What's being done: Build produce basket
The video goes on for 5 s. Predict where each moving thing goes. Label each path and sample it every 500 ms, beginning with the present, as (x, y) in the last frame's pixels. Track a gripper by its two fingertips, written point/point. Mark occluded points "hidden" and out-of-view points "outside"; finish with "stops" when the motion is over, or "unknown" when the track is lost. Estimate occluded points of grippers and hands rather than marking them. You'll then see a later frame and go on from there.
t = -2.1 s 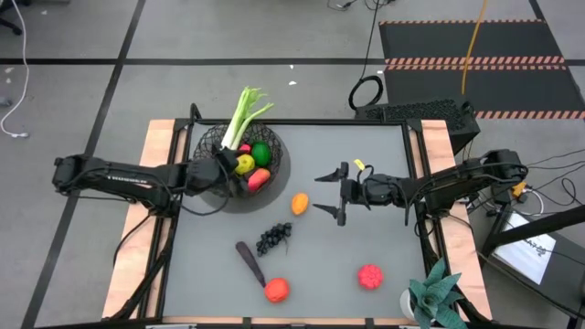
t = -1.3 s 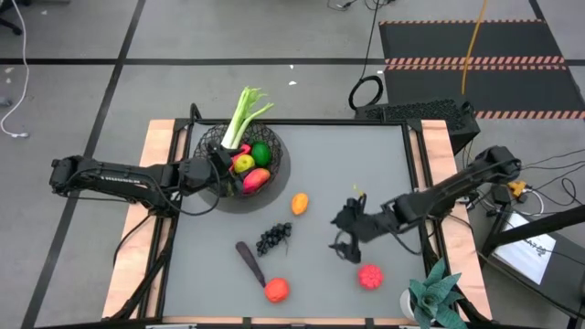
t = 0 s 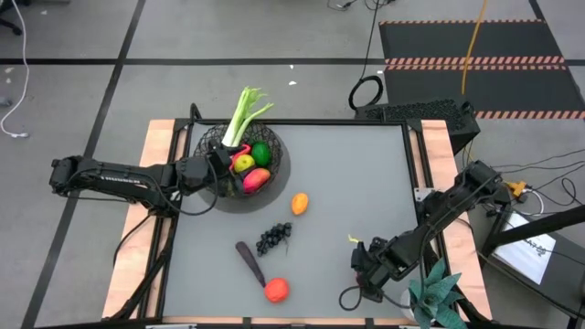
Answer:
red pomegranate: (367, 277) (351, 268) (330, 253) (305, 221) (302, 212) (300, 206) (300, 206) (298, 205) (293, 204) (279, 197) (271, 192)
robot's left gripper: (247, 148)/(257, 164) (247, 148)/(257, 164) (256, 155)/(262, 174) (261, 174)/(261, 194) (277, 186)/(277, 206) (291, 196)/(289, 215) (299, 198)/(298, 217) (299, 199)/(298, 216) (291, 195)/(290, 214) (276, 185)/(275, 205) (269, 186)/(266, 209)
robot's right gripper: (365, 288)/(371, 264) (364, 288)/(369, 268) (323, 262)/(325, 239) (297, 231)/(298, 206) (298, 218)/(300, 196) (295, 217)/(296, 194) (295, 216)/(296, 193) (295, 219)/(296, 192) (295, 225)/(296, 196) (297, 223)/(300, 195) (299, 223)/(301, 196)

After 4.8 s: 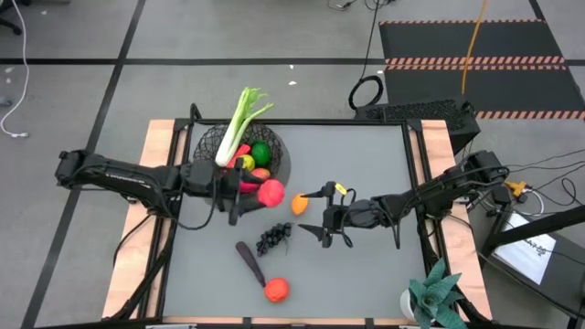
red pomegranate: (271, 193) (271, 191) (271, 181) (269, 168) (246, 156) (230, 162) (226, 171) (220, 172) hidden hidden hidden
robot's left gripper: (268, 185)/(267, 205) (269, 180)/(268, 202) (267, 170)/(269, 192) (264, 159)/(268, 182) (237, 148)/(250, 165) (224, 158)/(237, 172) (226, 160)/(240, 177) (230, 158)/(244, 176) (232, 159)/(246, 178) stops
robot's right gripper: (298, 223)/(301, 196) (300, 224)/(302, 197) (300, 225)/(304, 198) (301, 224)/(303, 197) (299, 211)/(304, 185) (305, 206)/(310, 181) (307, 210)/(311, 186) (301, 219)/(299, 196) (293, 213)/(291, 192) (293, 210)/(292, 195) (292, 204)/(292, 189)

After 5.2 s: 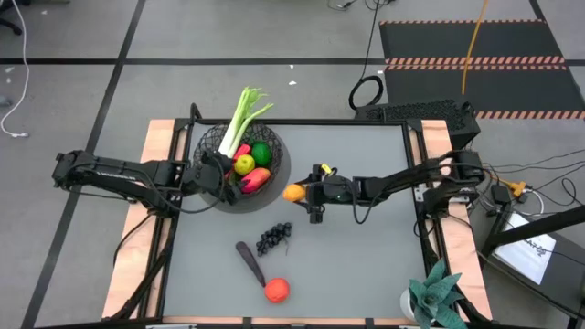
small yellow-orange mango: (294, 193) (299, 196) (304, 196) (306, 196) (307, 202) (308, 203) (309, 199) (310, 195) (304, 200) (301, 207) (300, 207)
robot's left gripper: (237, 161)/(250, 180) (247, 164)/(258, 184) (253, 162)/(263, 185) (254, 162)/(264, 185) (254, 162)/(264, 185) (255, 166)/(264, 190) (262, 180)/(266, 207) (277, 192)/(278, 218) (292, 195)/(291, 220) (297, 200)/(294, 224) (301, 198)/(298, 223)
robot's right gripper: (293, 200)/(295, 184) (297, 203)/(299, 186) (303, 201)/(304, 187) (305, 203)/(305, 188) (307, 215)/(306, 197) (306, 207)/(307, 189) (306, 192)/(310, 179) (307, 200)/(310, 188) (303, 207)/(304, 194) (300, 214)/(299, 201) (300, 214)/(298, 201)

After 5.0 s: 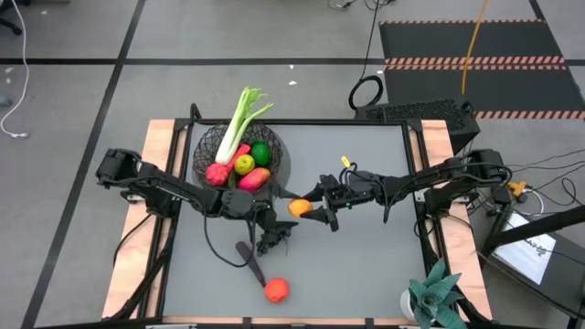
small yellow-orange mango: (300, 207) (298, 208) (296, 209) (289, 197) (279, 182) (270, 167) stops
robot's left gripper: (301, 198)/(298, 223) (304, 203)/(302, 223) (302, 205)/(301, 220) (272, 163)/(279, 178) (253, 149)/(264, 162) (255, 155)/(268, 175) (260, 204)/(263, 222) (257, 267)/(254, 284) (252, 274)/(247, 288) (255, 253)/(248, 268) (252, 256)/(250, 261)
robot's right gripper: (300, 214)/(298, 201) (300, 214)/(298, 201) (301, 214)/(299, 197) (317, 204)/(318, 184) (317, 202)/(320, 183) (316, 202)/(320, 183) (315, 207)/(318, 187) (315, 220)/(317, 201) (321, 241)/(317, 221) (325, 250)/(320, 228) (324, 248)/(320, 226)

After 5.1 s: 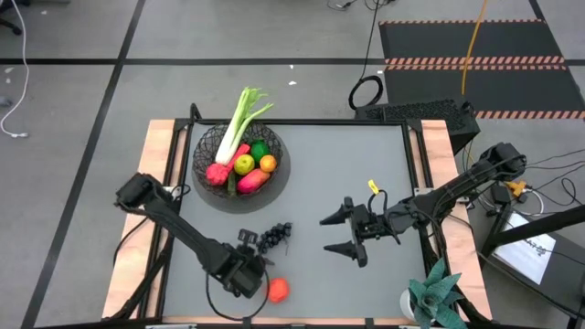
purple eggplant: (251, 257) (258, 240) (265, 223) (266, 230) (271, 228) (275, 229) (279, 230) (279, 229) (254, 188) (246, 174) (246, 174)
robot's left gripper: (251, 257)/(250, 261) (266, 224)/(268, 231) (267, 219)/(270, 227) (265, 225)/(264, 233) (274, 222)/(274, 230) (279, 226)/(279, 234) (287, 229)/(287, 237) (282, 225)/(281, 233) (254, 171)/(254, 178) (247, 149)/(249, 164) (256, 178)/(261, 195)
robot's right gripper: (324, 247)/(320, 224) (321, 233)/(321, 210) (321, 234)/(321, 211) (310, 243)/(310, 219) (295, 243)/(299, 218) (295, 239)/(299, 216) (295, 242)/(297, 223) (295, 237)/(296, 224) (296, 229)/(299, 216) (304, 255)/(304, 242) (293, 294)/(290, 272)

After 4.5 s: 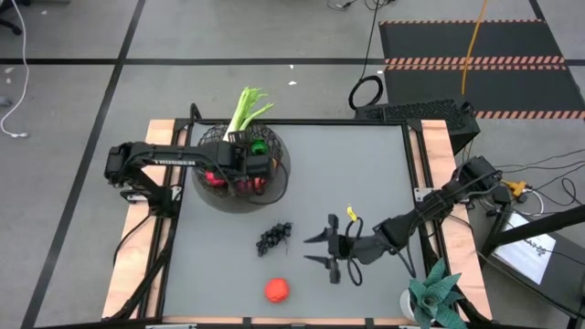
round orange: (277, 290) (277, 290) (277, 290) (277, 290) (277, 290) (280, 289) (282, 286) (296, 272) (314, 257) stops
robot's left gripper: (247, 149)/(249, 164) (256, 178)/(261, 195) (254, 205)/(255, 213) (251, 206)/(253, 214) (254, 209)/(255, 217) (254, 209)/(255, 217) (254, 209)/(255, 217) (258, 217)/(259, 226) (260, 235)/(260, 244) (258, 241)/(257, 250) (261, 241)/(259, 251)
robot's right gripper: (304, 255)/(304, 242) (293, 294)/(290, 272) (280, 305)/(273, 276) (277, 300)/(271, 273) (280, 300)/(275, 274) (278, 301)/(271, 276) (278, 297)/(273, 277) (293, 287)/(286, 264) (308, 265)/(305, 250) (309, 264)/(305, 251) (302, 266)/(306, 243)

